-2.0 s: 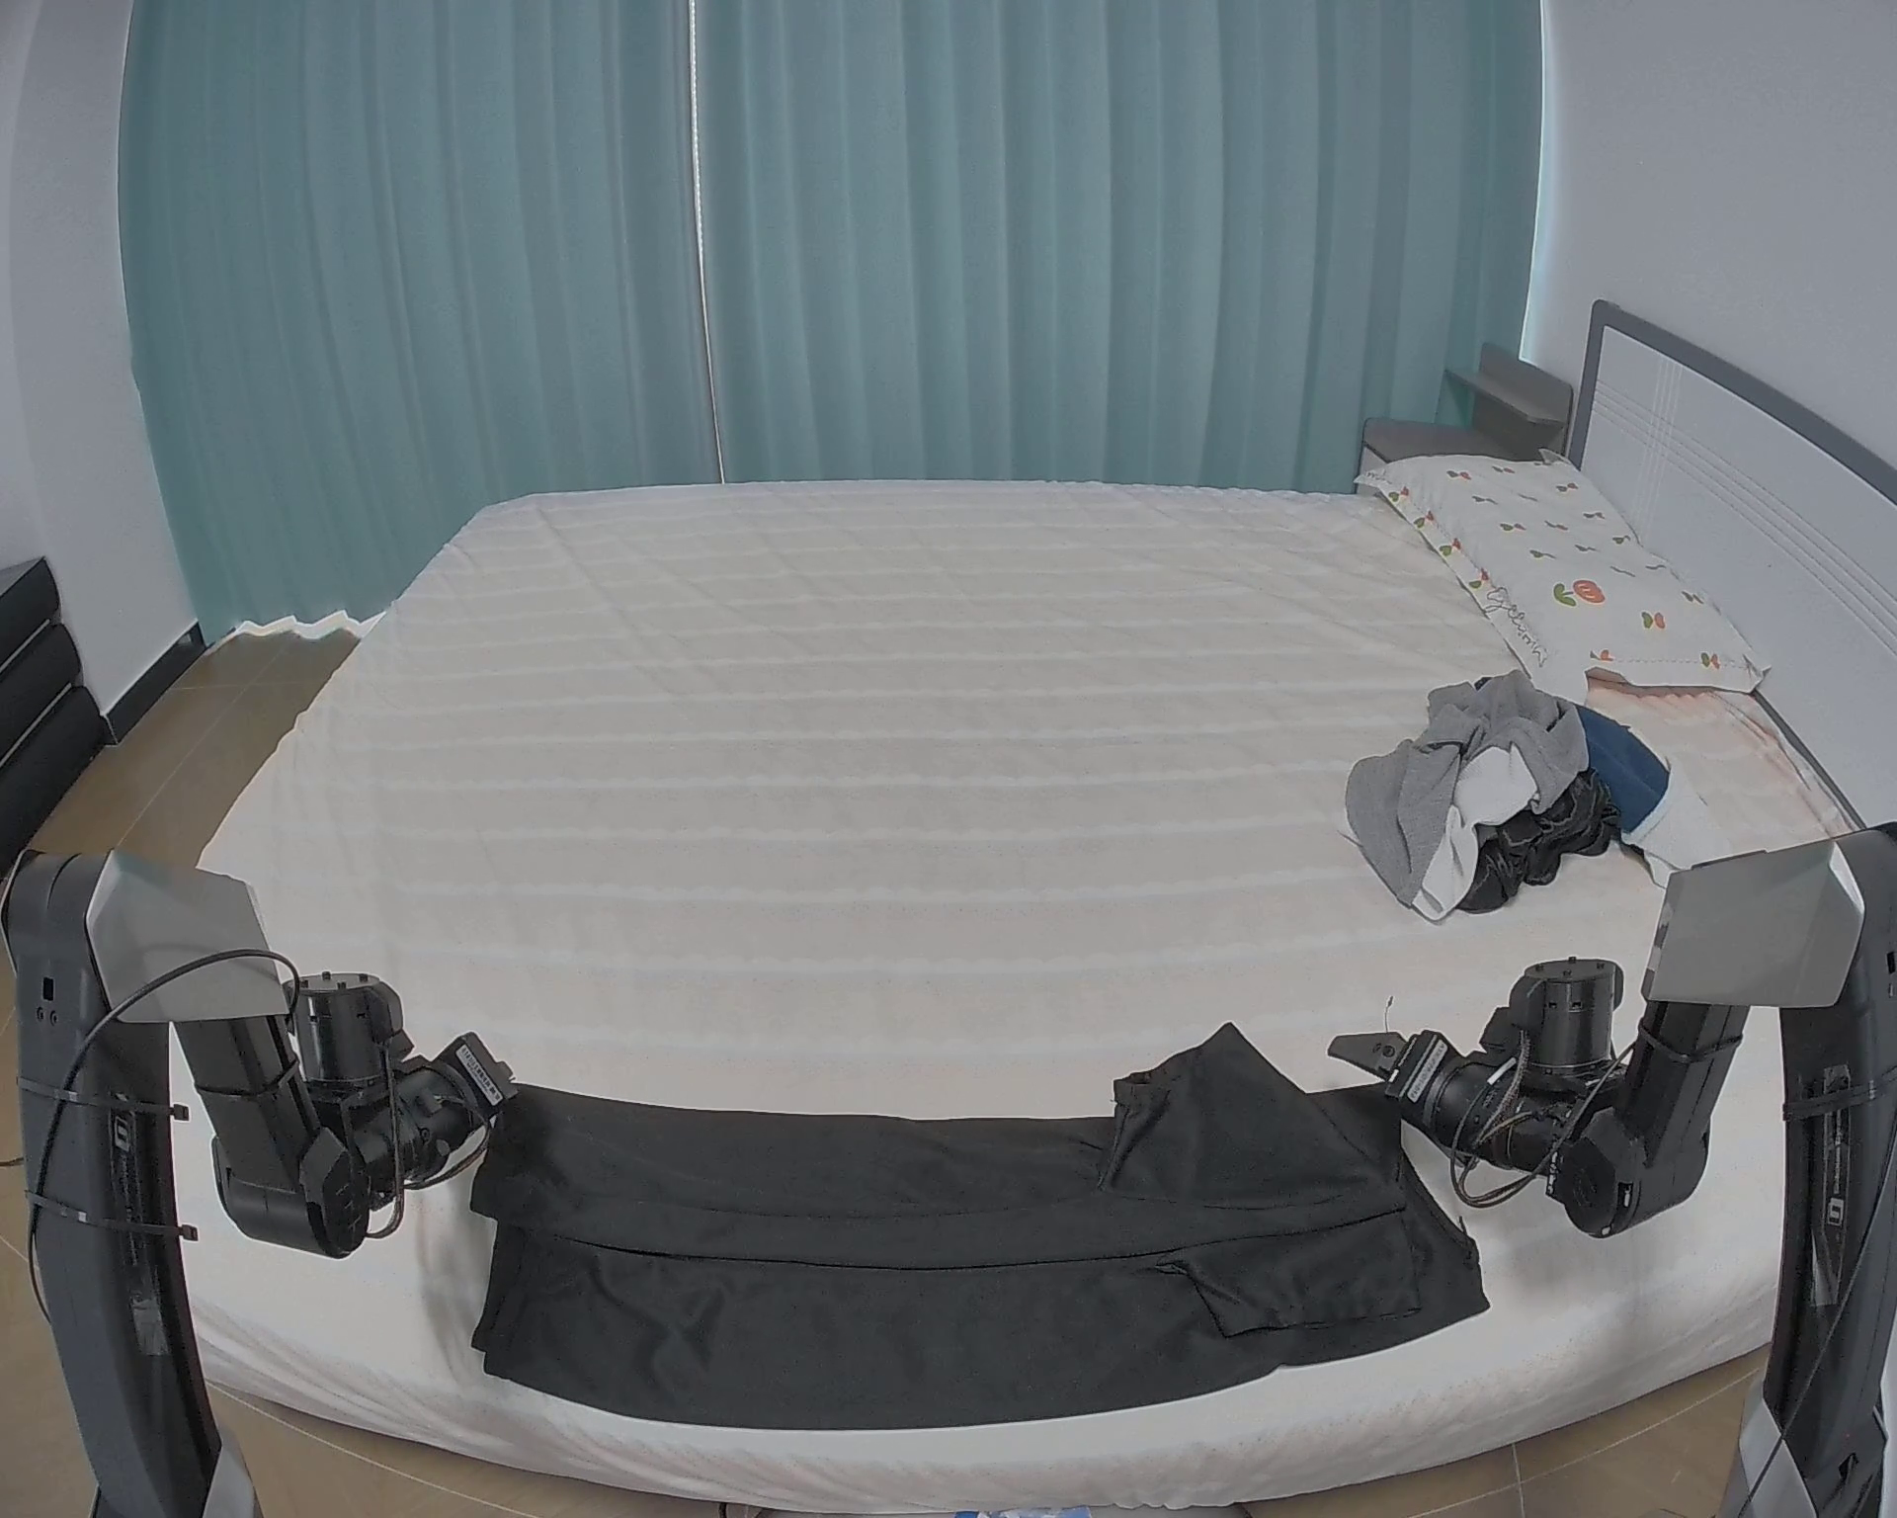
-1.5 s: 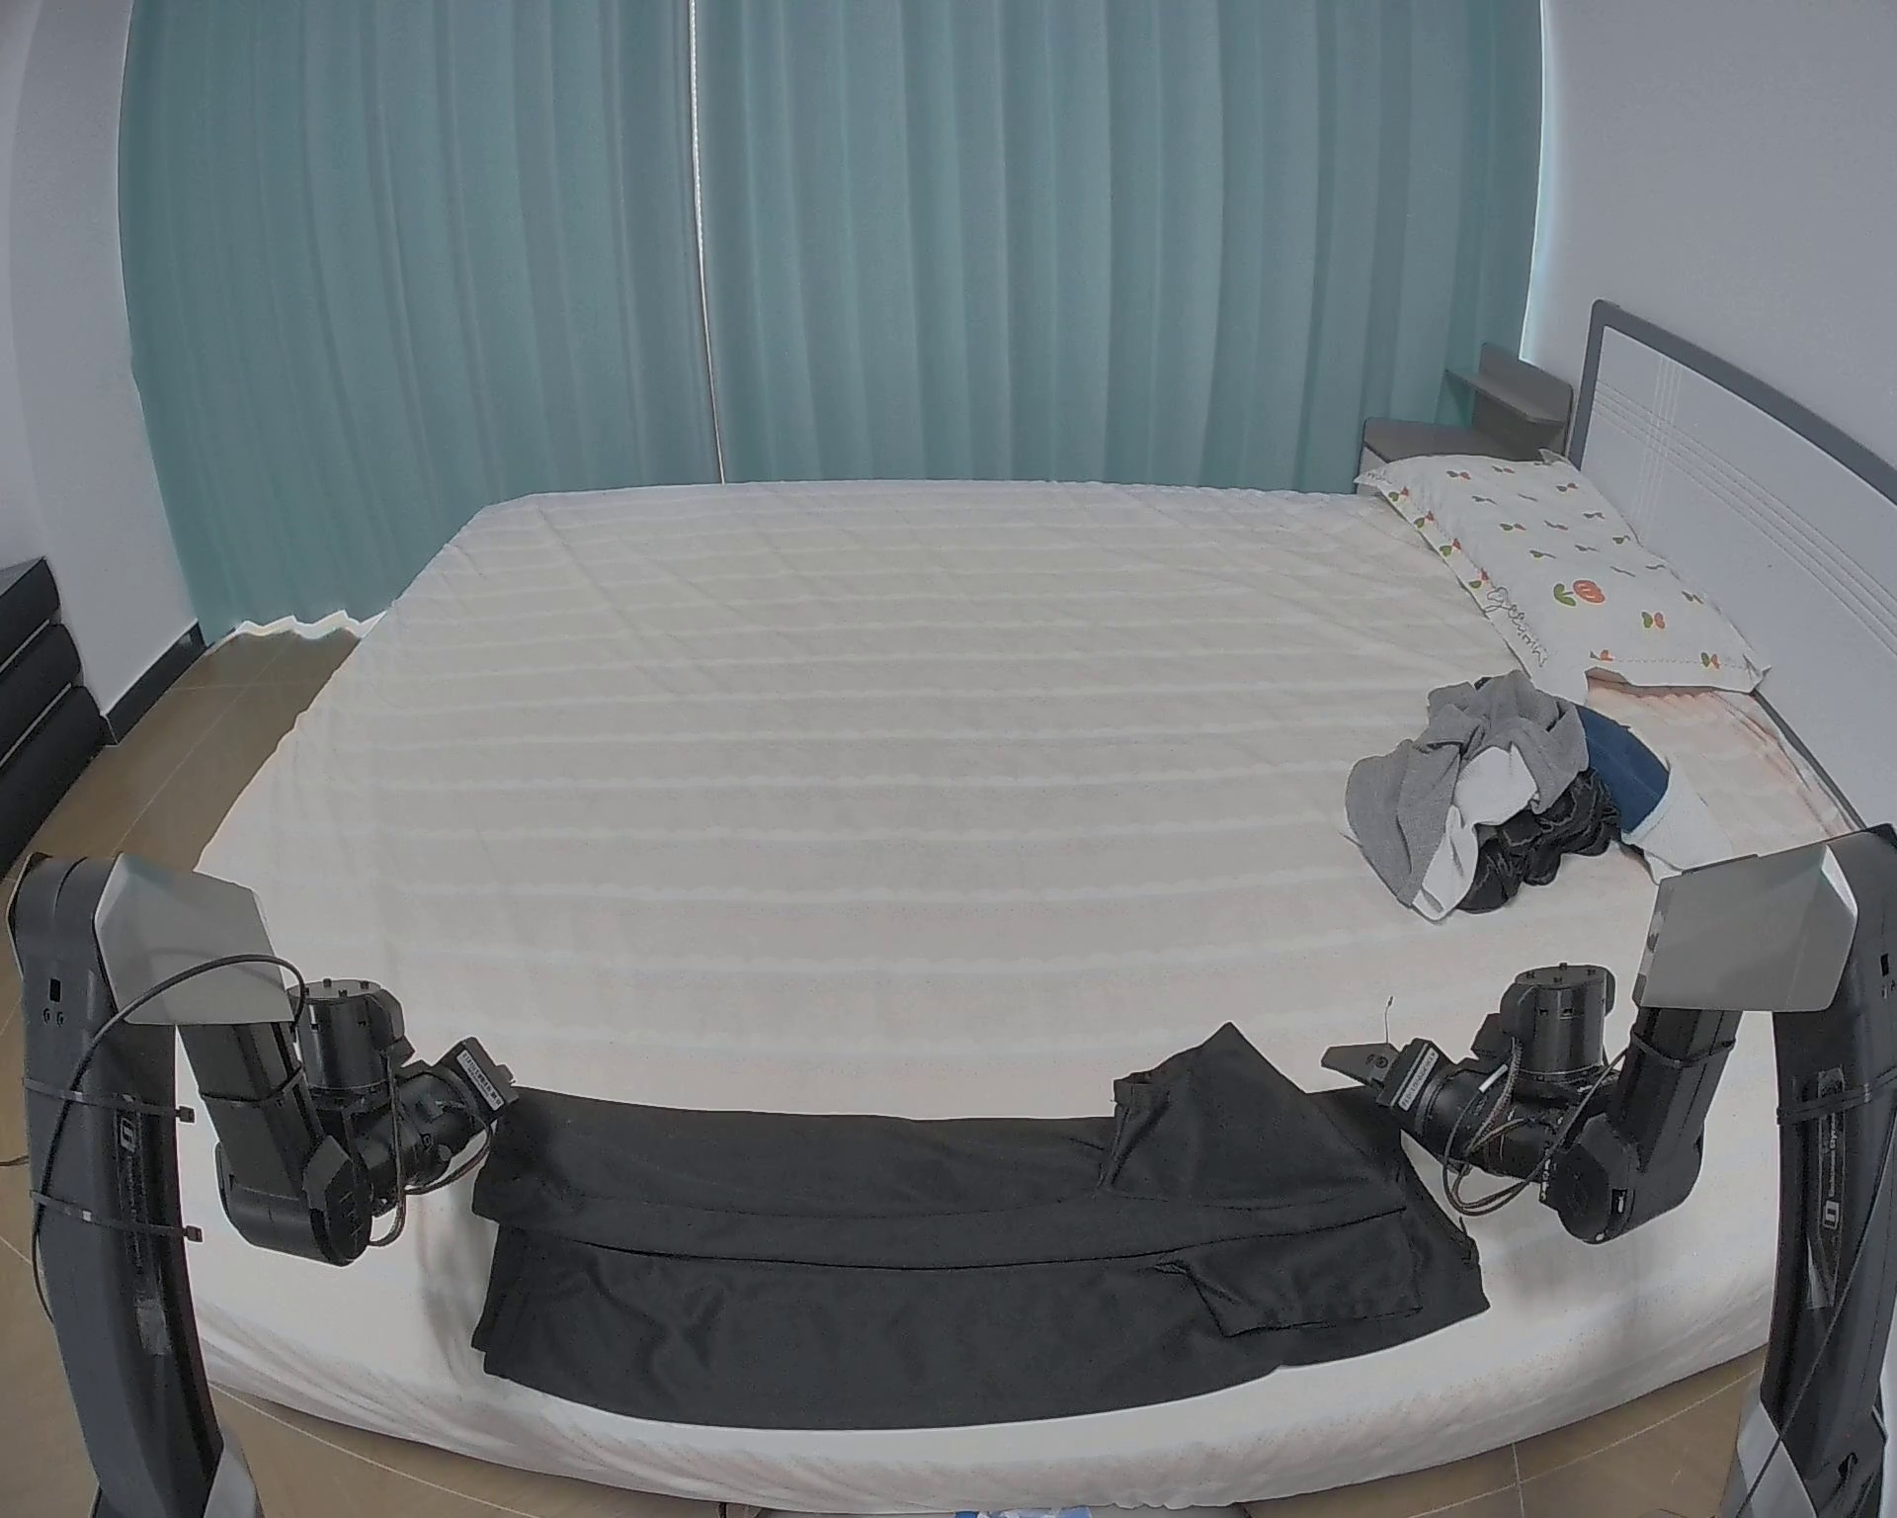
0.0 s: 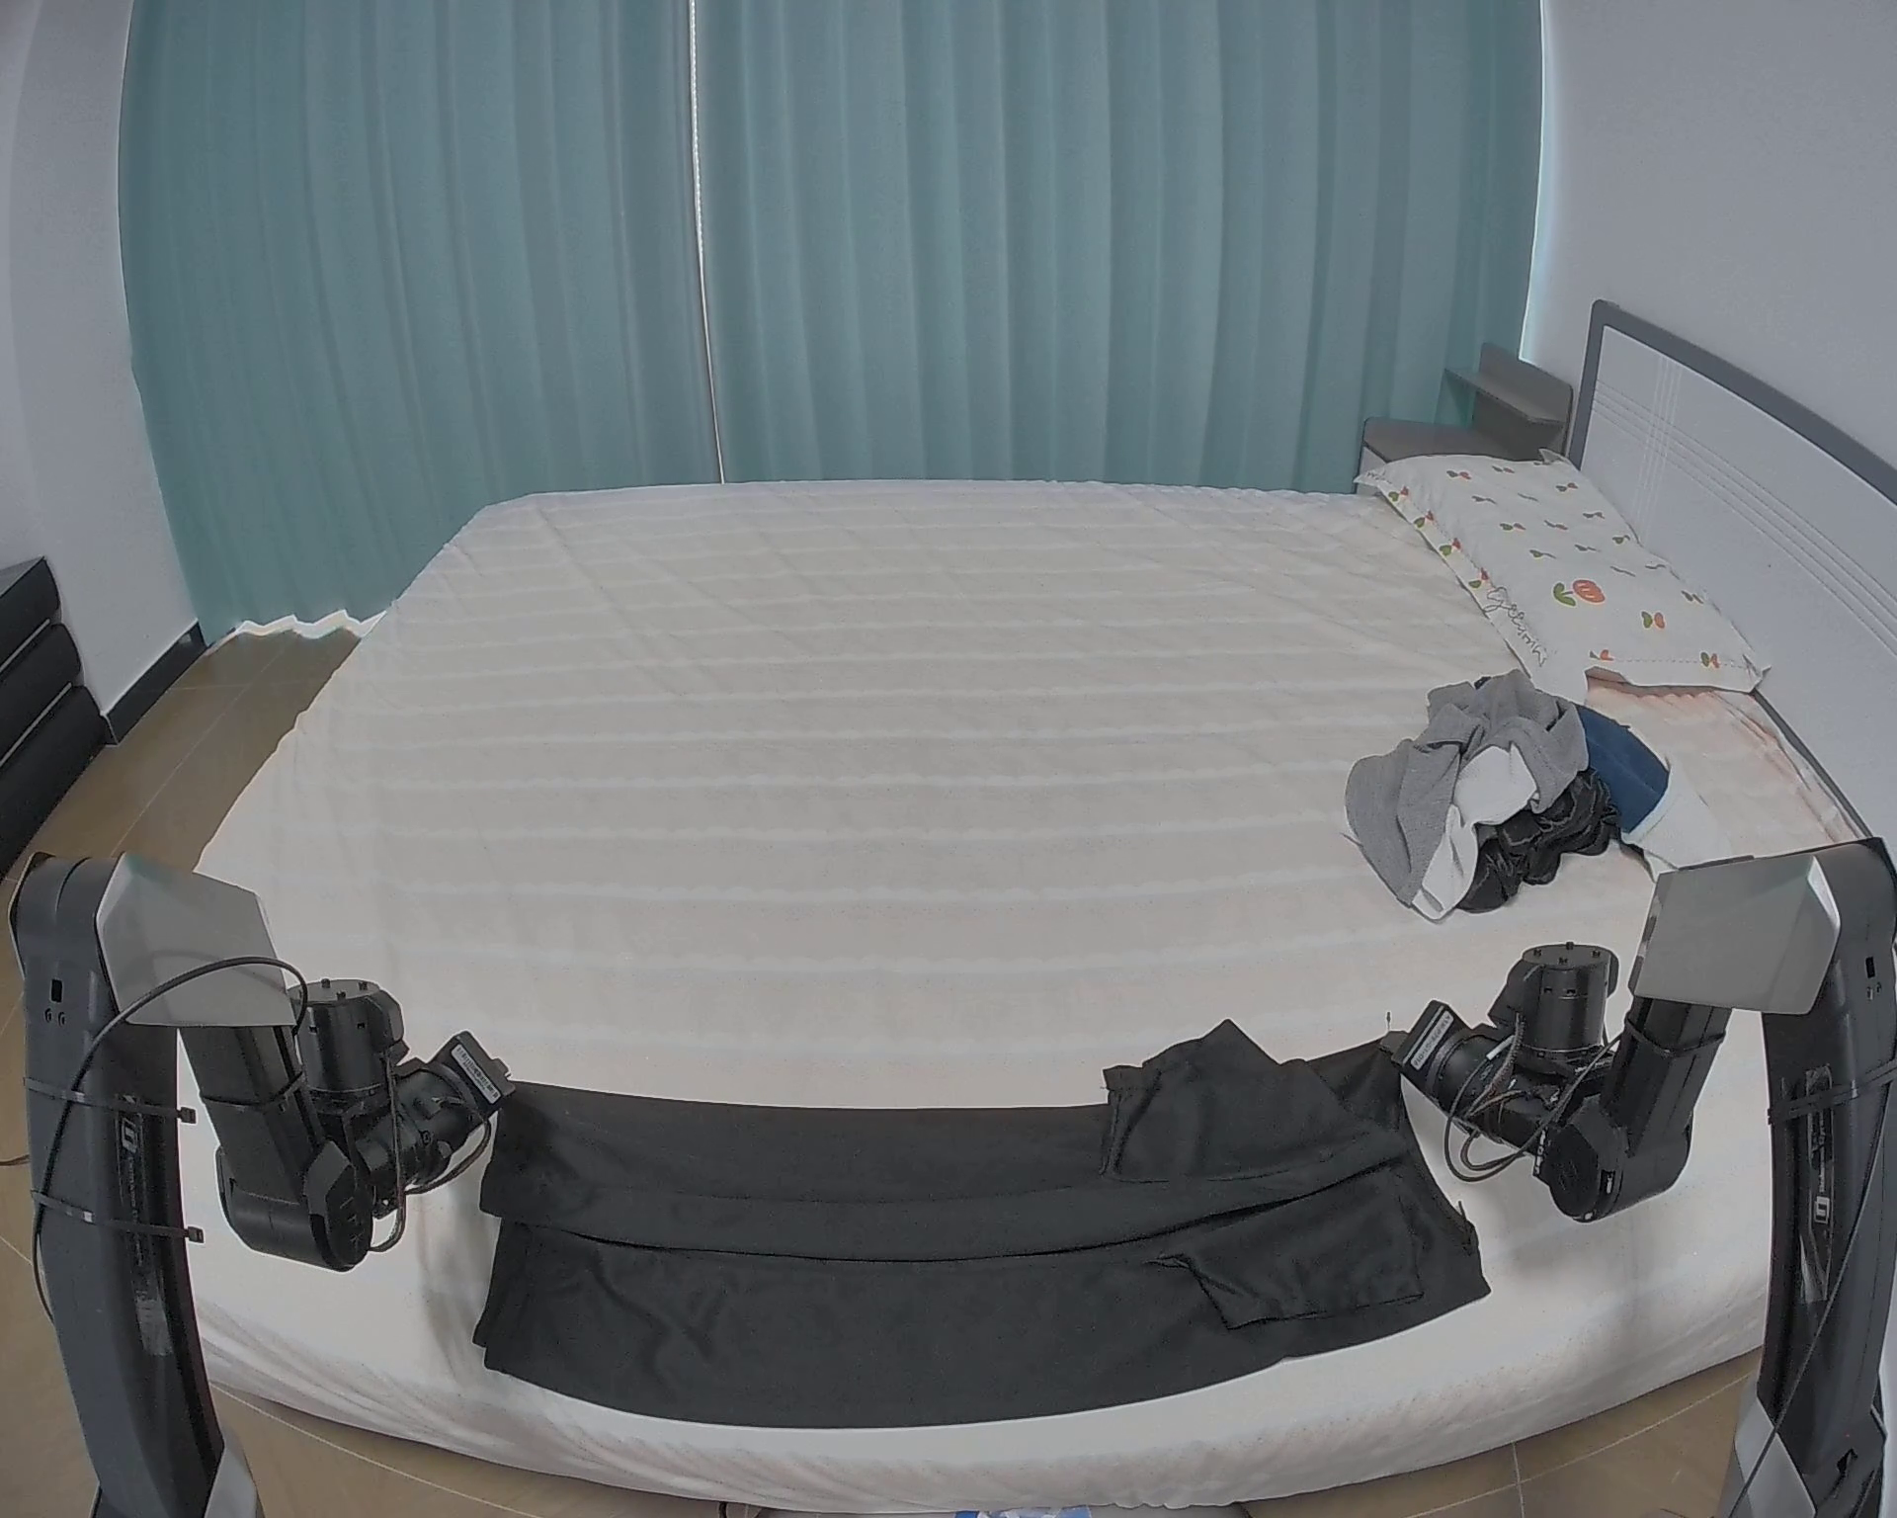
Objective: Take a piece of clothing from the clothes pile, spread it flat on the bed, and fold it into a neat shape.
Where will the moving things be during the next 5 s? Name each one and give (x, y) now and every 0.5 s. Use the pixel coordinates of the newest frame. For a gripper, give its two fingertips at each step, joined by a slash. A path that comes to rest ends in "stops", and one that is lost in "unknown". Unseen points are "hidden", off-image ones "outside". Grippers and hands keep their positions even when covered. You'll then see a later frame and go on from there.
robot's left gripper: (497, 1069)/(501, 1065) (503, 1069)/(507, 1066) (477, 1100)/(549, 1032) (478, 1096)/(549, 1027) (466, 1116)/(538, 1047) (459, 1150)/(542, 1098) (476, 1189)/(571, 1157) (473, 1191)/(569, 1159) (502, 1182)/(508, 1180) (495, 1149)/(501, 1147) (490, 1113)/(496, 1110)
robot's right gripper: (1397, 1030)/(1400, 1033) (1397, 1036)/(1400, 1040) (1366, 1012)/(1432, 1076) (1403, 1009)/(1466, 1077) (1367, 1048)/(1434, 1110) (1343, 1086)/(1415, 1143) (1337, 1097)/(1409, 1153) (1335, 1098)/(1408, 1154) (1334, 1096)/(1406, 1152) (1300, 1102)/(1379, 1154) (1310, 1116)/(1395, 1172)

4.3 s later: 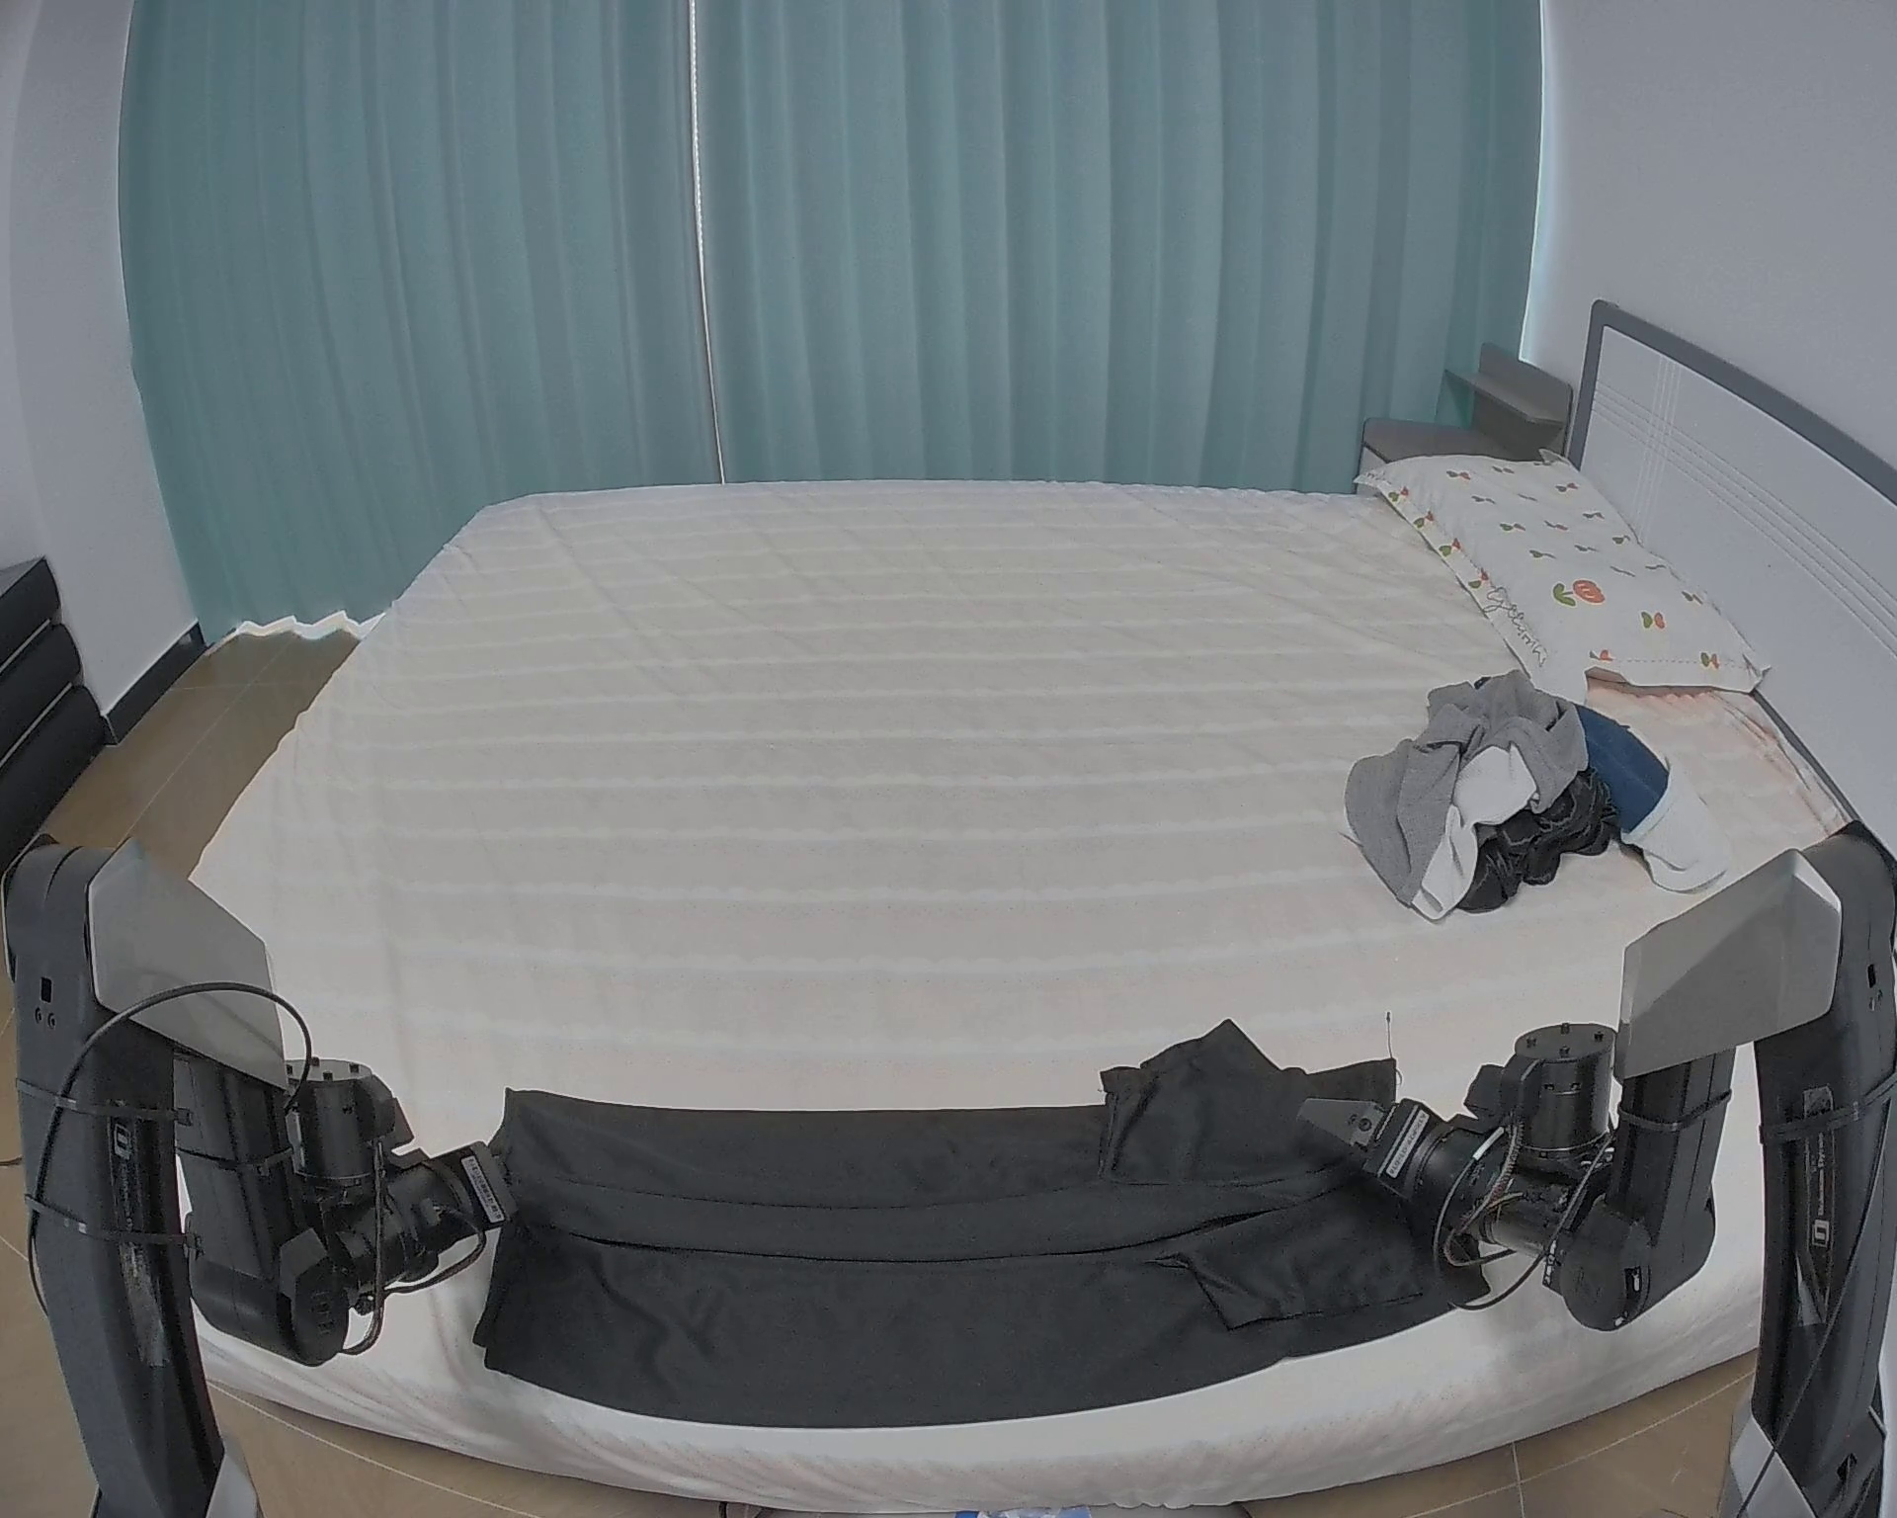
robot's left gripper: (493, 1167)/(499, 1165) (492, 1122)/(498, 1120) (489, 1107)/(495, 1105) (489, 1091)/(494, 1088) (465, 999)/(469, 994) (478, 1097)/(483, 1095) (490, 1198)/(496, 1198) (478, 1244)/(520, 1246) (446, 1204)/(546, 1186) (489, 1121)/(572, 1064) (489, 1127)/(573, 1070)
robot's right gripper: (1311, 1099)/(1386, 1152) (1308, 1131)/(1393, 1185) (1297, 1117)/(1384, 1171) (1346, 1113)/(1350, 1116) (1389, 935)/(1393, 939) (1380, 1078)/(1384, 1080) (1377, 1163)/(1382, 1165) (1357, 1171)/(1392, 1179) (1379, 1072)/(1462, 1113) (1386, 1041)/(1451, 1100) (1361, 1036)/(1427, 1094)

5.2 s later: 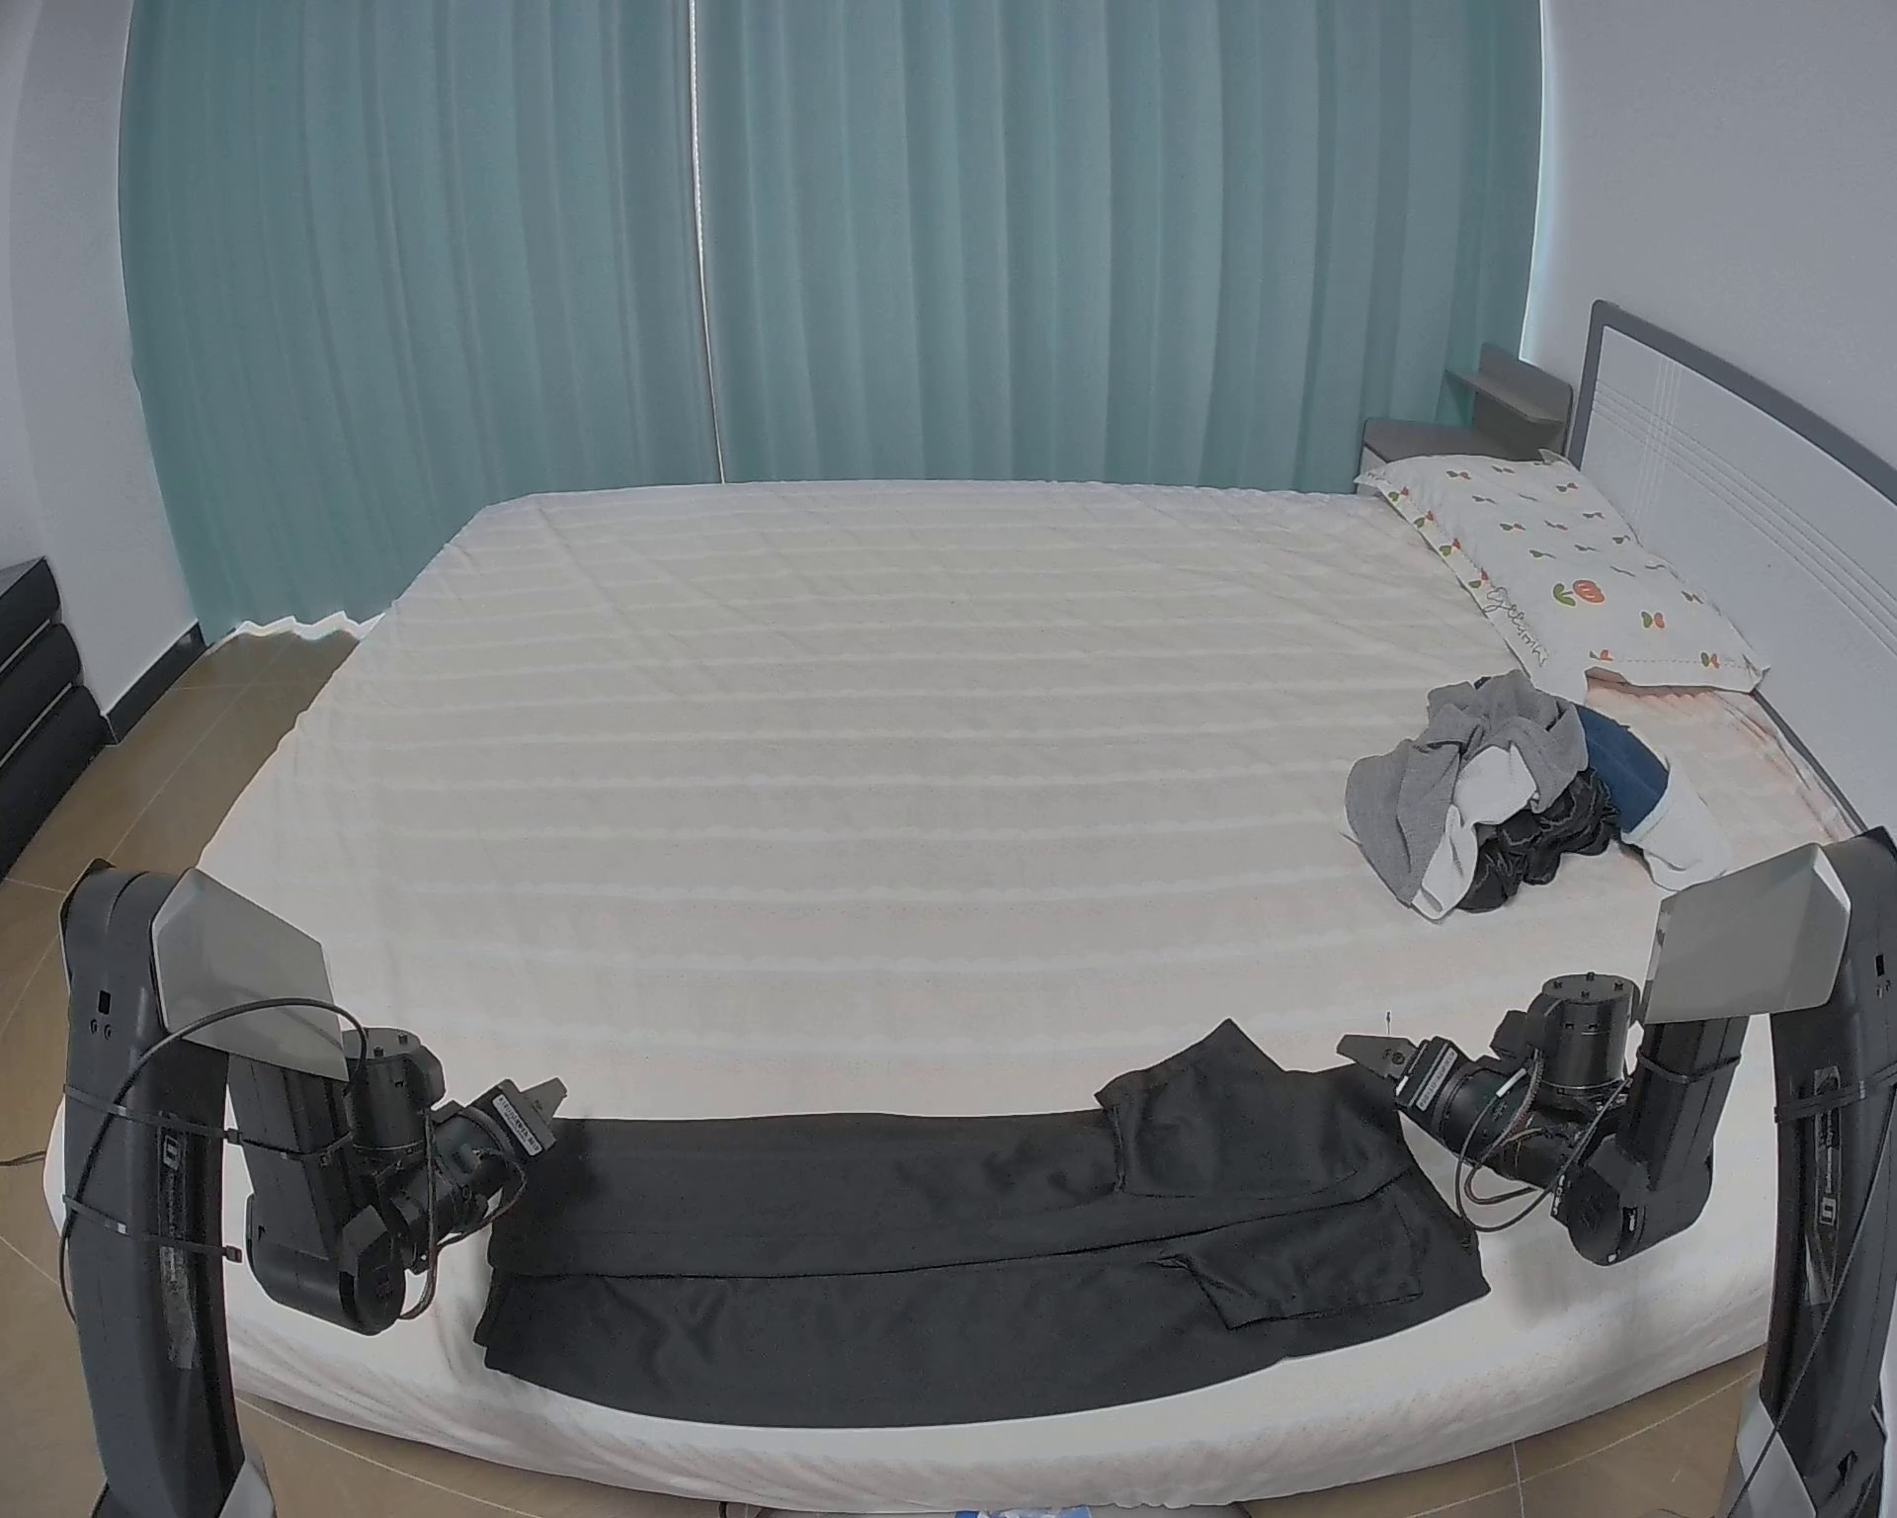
robot's left gripper: (504, 1121)/(559, 1084) (522, 1106)/(526, 1103) (510, 1100)/(515, 1097) (481, 1120)/(547, 1072) (475, 1110)/(543, 1036) stops
robot's right gripper: (1349, 1035)/(1416, 1092) (1368, 1062)/(1373, 1065) (1400, 1047)/(1404, 1050) (1379, 1018)/(1430, 1069) (1292, 998)/(1362, 1057) (1256, 1042)/(1336, 1082) (1268, 1035)/(1348, 1074) (1280, 1060)/(1333, 1084) (1336, 1094)/(1340, 1096) (1349, 1146)/(1354, 1147) (1335, 1174)/(1368, 1176)

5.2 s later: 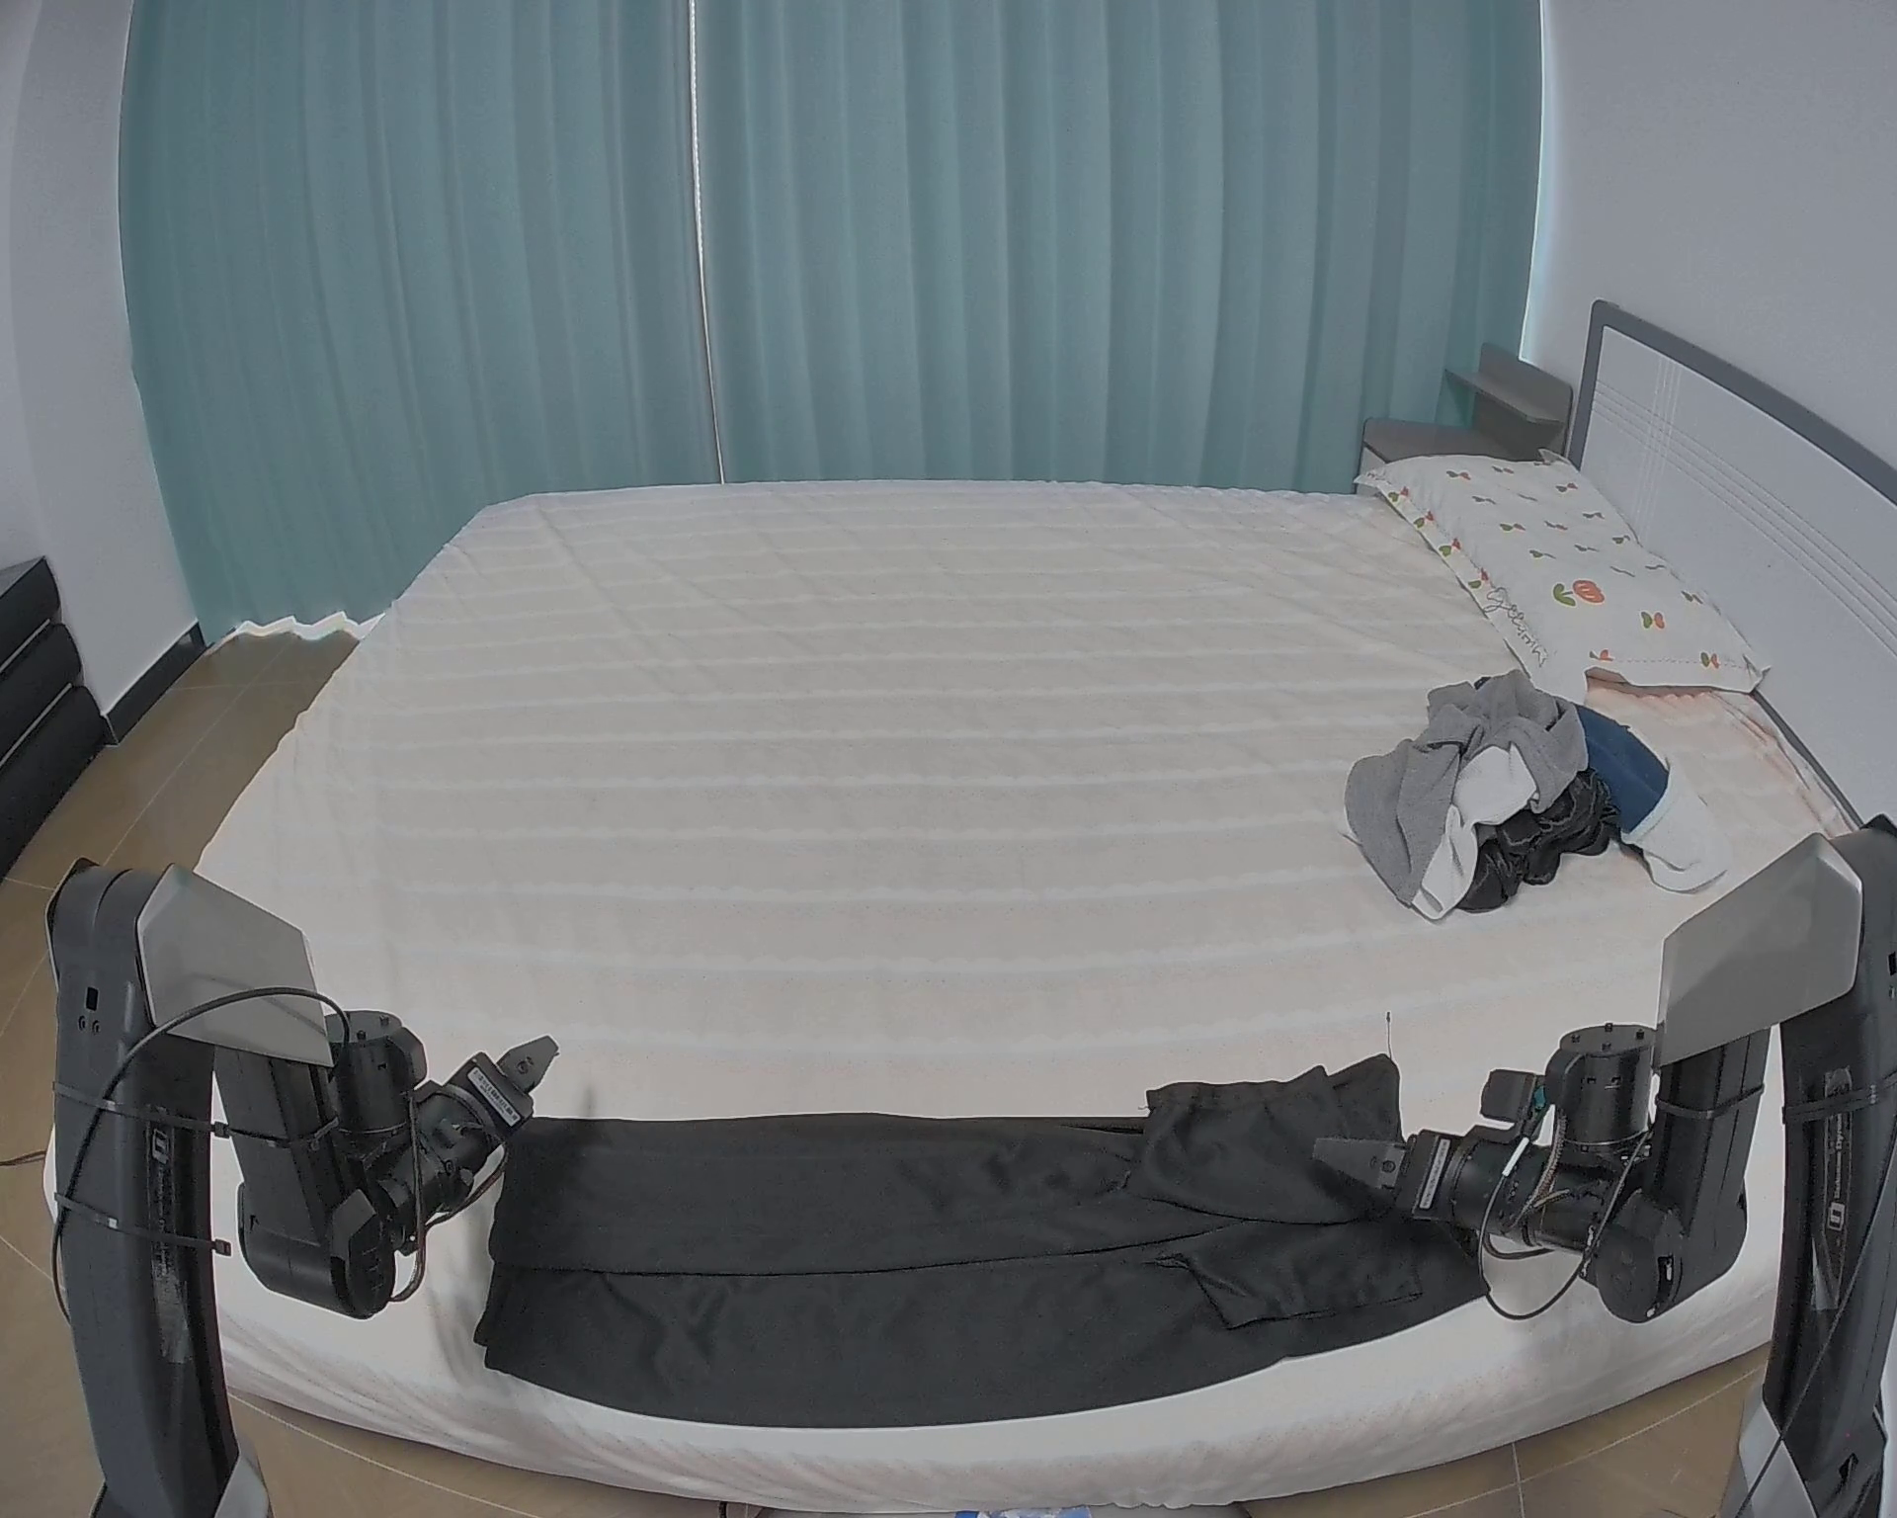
robot's left gripper: (475, 1113)/(548, 1044) (477, 1121)/(554, 1056) (478, 1123)/(554, 1058) (476, 1142)/(554, 1077) (501, 1160)/(589, 1107) (510, 1099)/(514, 1096) (504, 1074)/(508, 1070) (506, 1060)/(510, 1057) (511, 1084)/(525, 1073) (458, 1095)/(535, 1028) (439, 1135)/(515, 1058)
robot's right gripper: (1325, 1136)/(1406, 1150) (1342, 1056)/(1419, 1090) (1345, 1053)/(1394, 1075) (1387, 1042)/(1391, 1045) (1384, 1044)/(1388, 1047) (1389, 1030)/(1393, 1033) (1400, 1010)/(1403, 1013) (1398, 999)/(1401, 1002) (1392, 1011)/(1404, 1020) (1378, 941)/(1448, 993) (1382, 995)/(1454, 1055)

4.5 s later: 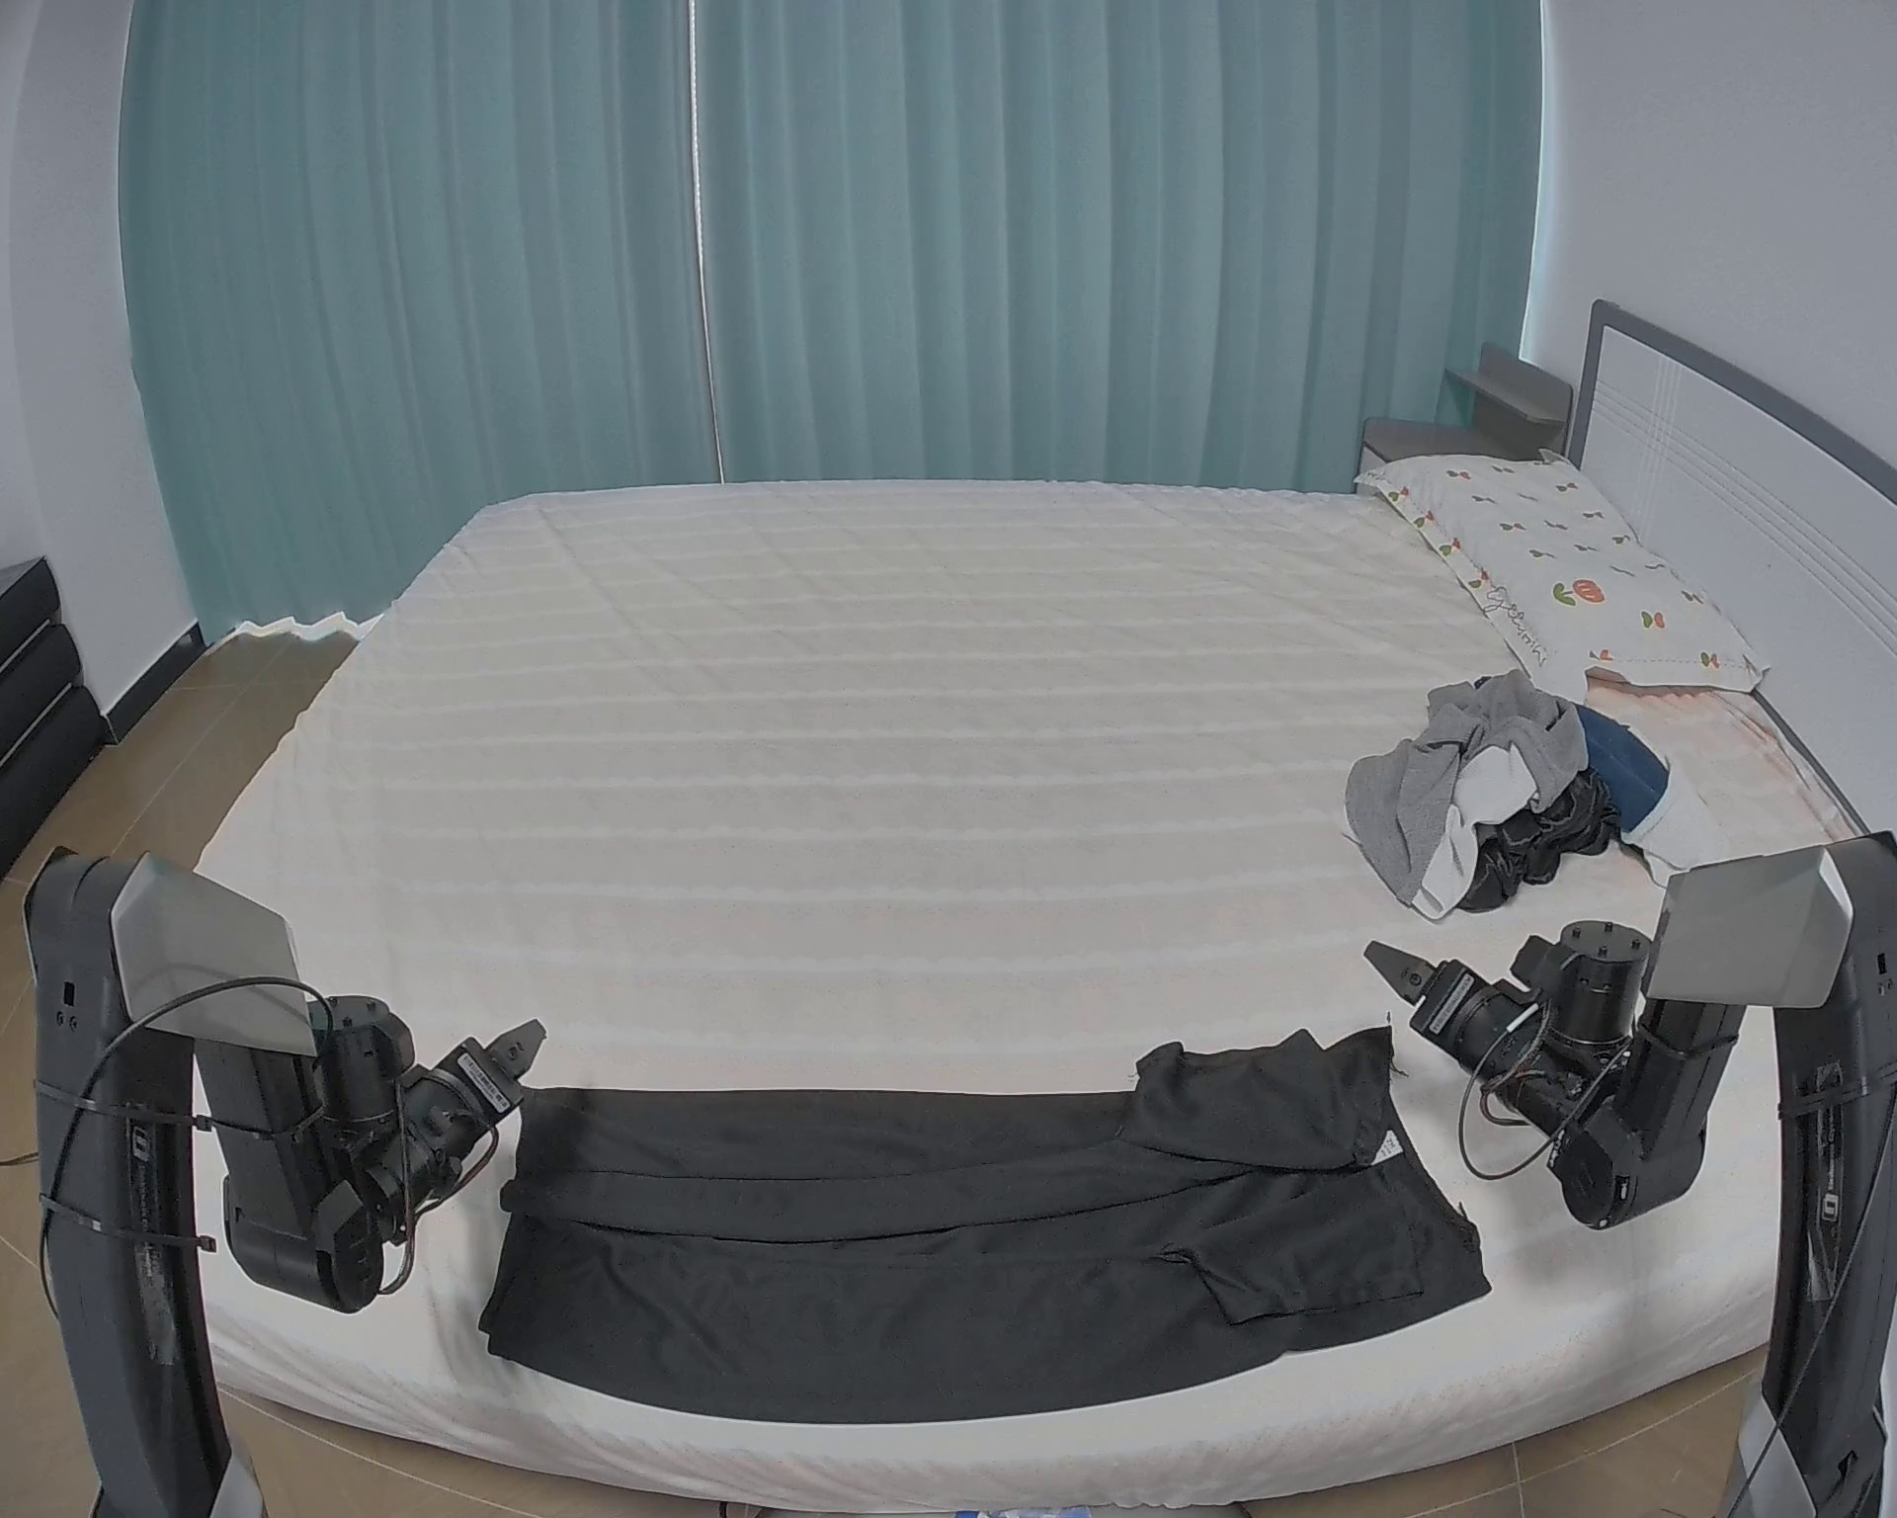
black T-shirt: (987, 1233) (985, 1221) (984, 1187) (984, 1168) stops
robot's left gripper: (458, 1095)/(535, 1028) (439, 1135)/(515, 1058) (459, 1214)/(527, 1125) (483, 1236)/(555, 1152) stops
robot's right gripper: (1378, 941)/(1448, 993) (1382, 995)/(1454, 1055) (1298, 1151)/(1375, 1215) (1279, 1163)/(1358, 1226) (1270, 1159)/(1350, 1222) (1310, 1204)/(1314, 1207) (1320, 1215)/(1325, 1218) (1296, 1172)/(1376, 1233) (1326, 1145)/(1403, 1209) (1365, 1191)/(1370, 1195) (1381, 1186)/(1384, 1189)

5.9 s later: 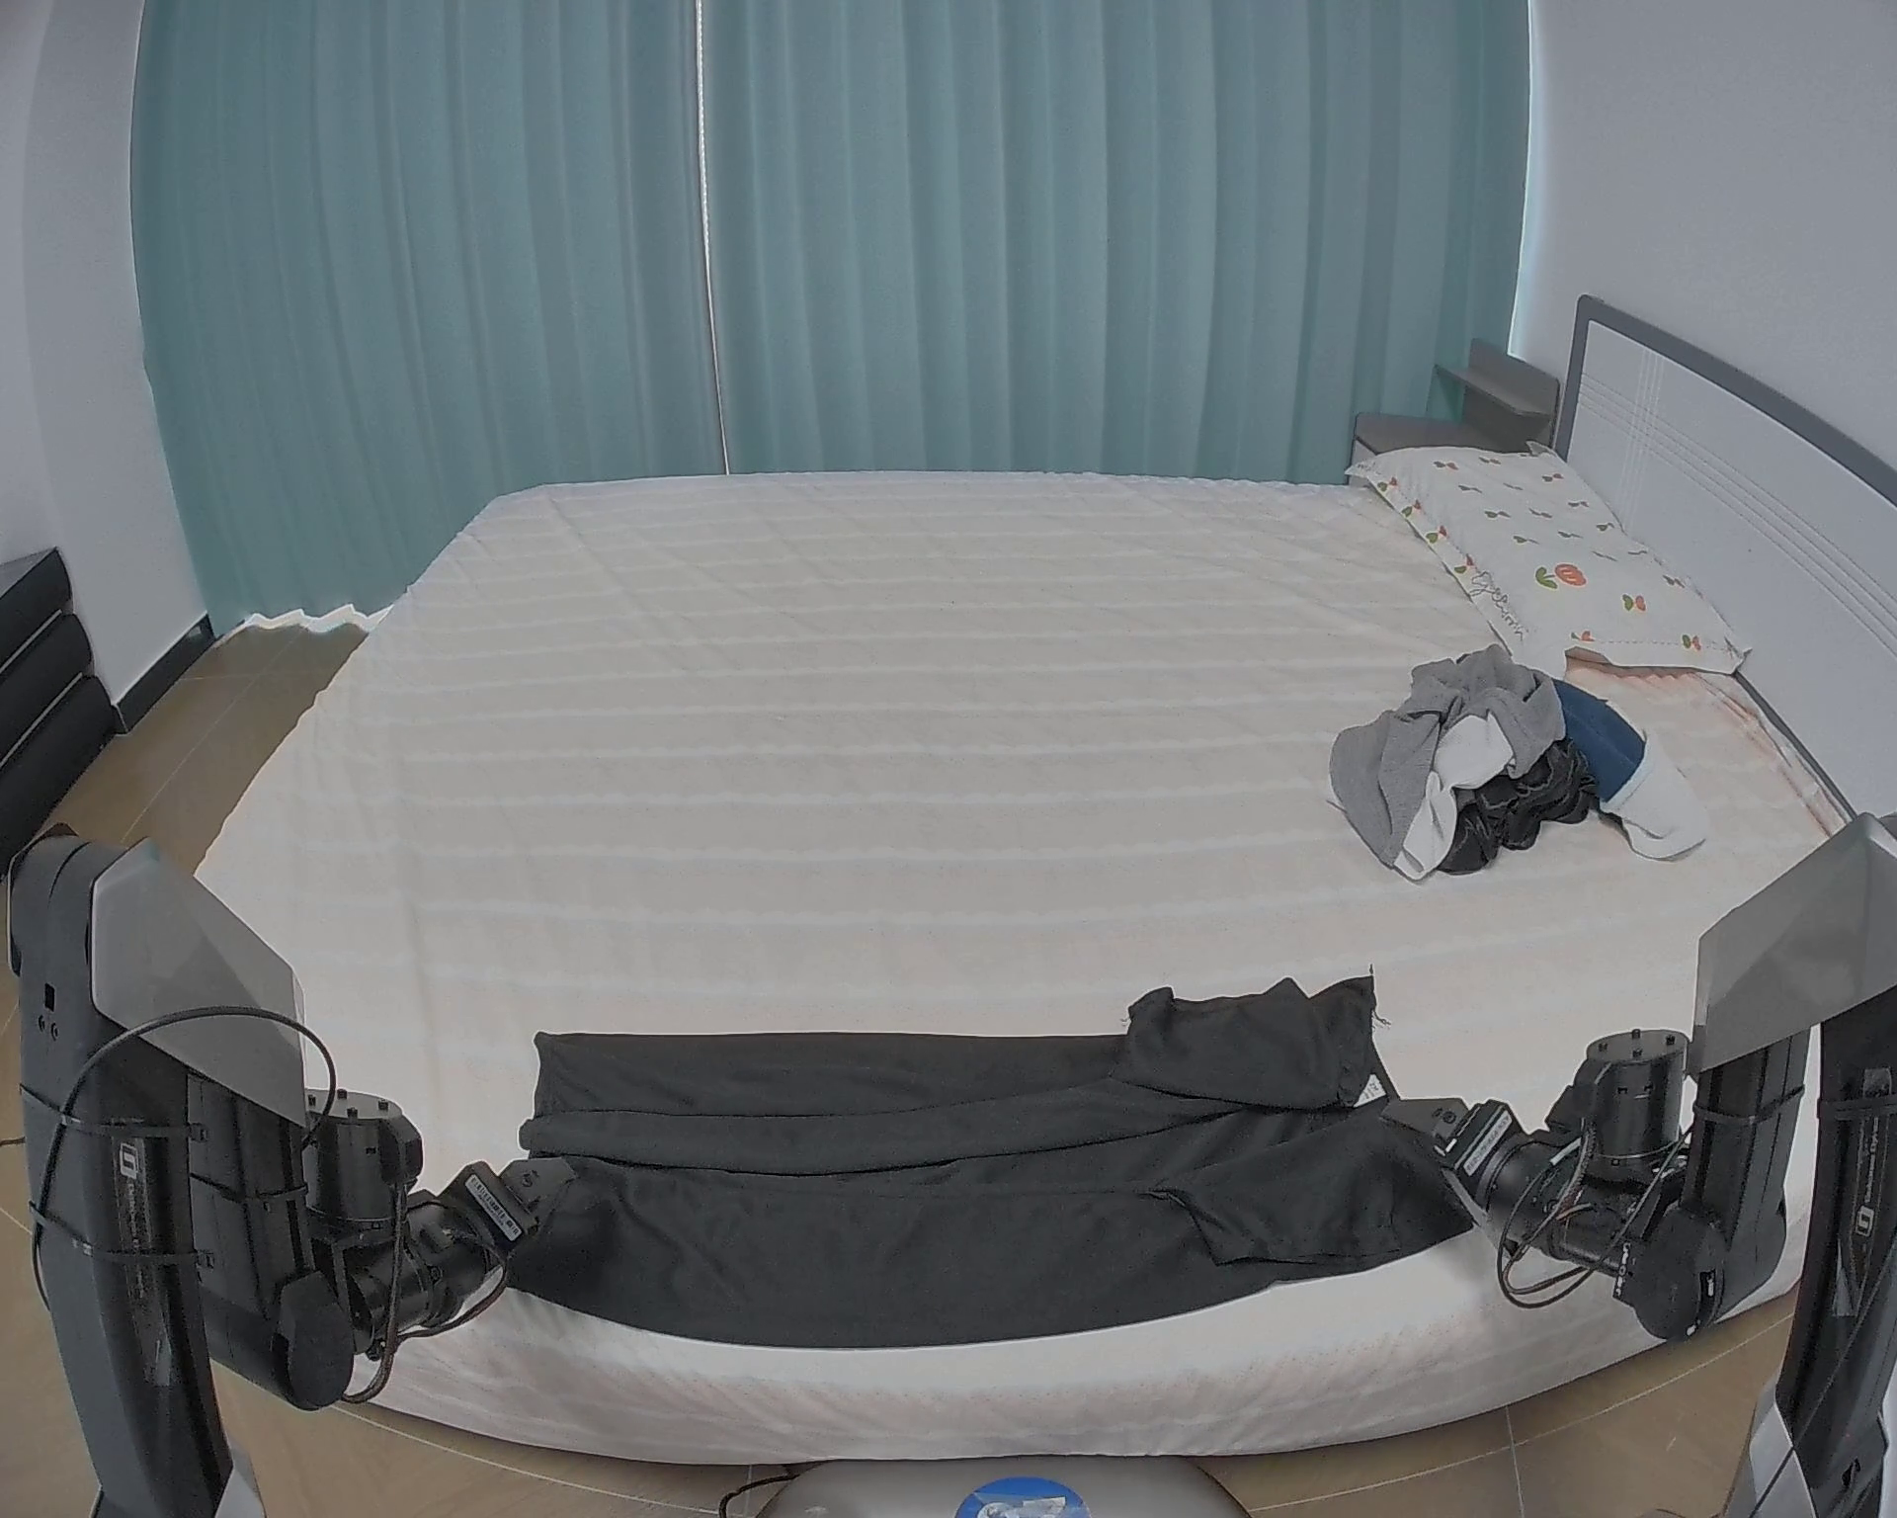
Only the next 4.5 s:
black T-shirt: (984, 1171) (980, 1170) (976, 1168) (973, 1170) (972, 1171) (970, 1192) (969, 1212) stops
robot's left gripper: (486, 1245)/(564, 1168) (495, 1262)/(575, 1210) (502, 1259)/(508, 1255) (461, 1294)/(542, 1241) (449, 1214)/(520, 1128) (443, 1189)/(509, 1101) (466, 1116)/(538, 1032) (496, 1078)/(578, 1010) (512, 1106)/(587, 1049) (525, 1073)/(531, 1069)

